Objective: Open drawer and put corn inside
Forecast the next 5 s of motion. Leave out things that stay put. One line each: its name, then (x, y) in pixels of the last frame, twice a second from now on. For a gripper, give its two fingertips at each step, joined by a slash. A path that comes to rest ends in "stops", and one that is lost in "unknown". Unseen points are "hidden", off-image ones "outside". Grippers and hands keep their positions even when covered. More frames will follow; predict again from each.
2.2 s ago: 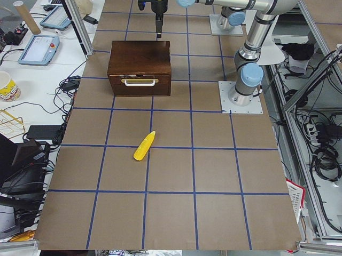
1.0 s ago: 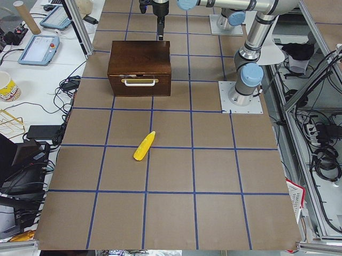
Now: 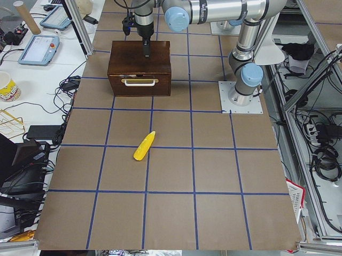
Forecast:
robot's left gripper: (148, 59)/(149, 46) (142, 78)/(145, 65) (139, 93)/(141, 78) (140, 97)/(141, 82) (141, 97)/(141, 82) (141, 97)/(141, 82) (140, 98)/(141, 84) (140, 99)/(141, 84) (140, 99)/(140, 85) (139, 101)/(139, 86) (139, 104)/(139, 90)

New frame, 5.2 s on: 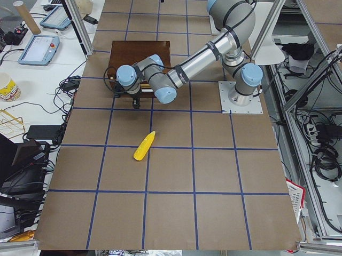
wooden drawer with white handle: (140, 82) (140, 84) (140, 87) (140, 88) (140, 90) stops
robot's left gripper: (139, 106)/(139, 91) (139, 109)/(139, 95) (139, 113)/(139, 99) (139, 114)/(139, 100) (139, 115)/(139, 101) (140, 120)/(140, 105) (140, 120)/(140, 105) (139, 118)/(139, 103) (141, 124)/(143, 109) (142, 137)/(145, 122) (141, 145)/(142, 130)

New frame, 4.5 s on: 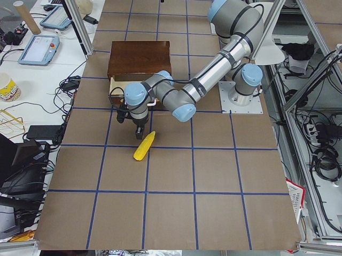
yellow corn cob: (144, 146) (144, 146) (144, 146) (144, 146) (144, 146) (145, 146) (145, 146) (144, 146) (143, 145) (139, 138) (137, 116)
robot's left gripper: (142, 137)/(145, 121) (141, 145)/(142, 130) (143, 147)/(144, 132) (144, 151)/(144, 136) (145, 152)/(143, 137) (145, 152)/(143, 138) (145, 153)/(143, 139) (143, 152)/(143, 144) (142, 150)/(142, 145) (137, 144)/(137, 140) (129, 119)/(129, 115)

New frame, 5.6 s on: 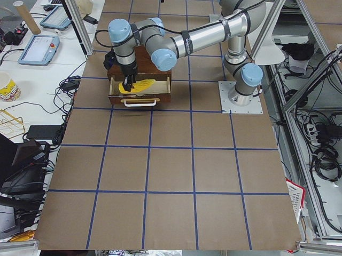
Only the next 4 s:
yellow corn cob: (136, 86) (139, 86) (141, 87) (143, 89) (144, 91) stops
robot's left gripper: (133, 89)/(135, 86) (138, 87)/(141, 84) (136, 88)/(139, 85) (136, 89)/(138, 86) (132, 91)/(140, 81) (131, 87)/(140, 76) (133, 66)/(140, 55) (146, 43)/(148, 32) (155, 37)/(156, 27)

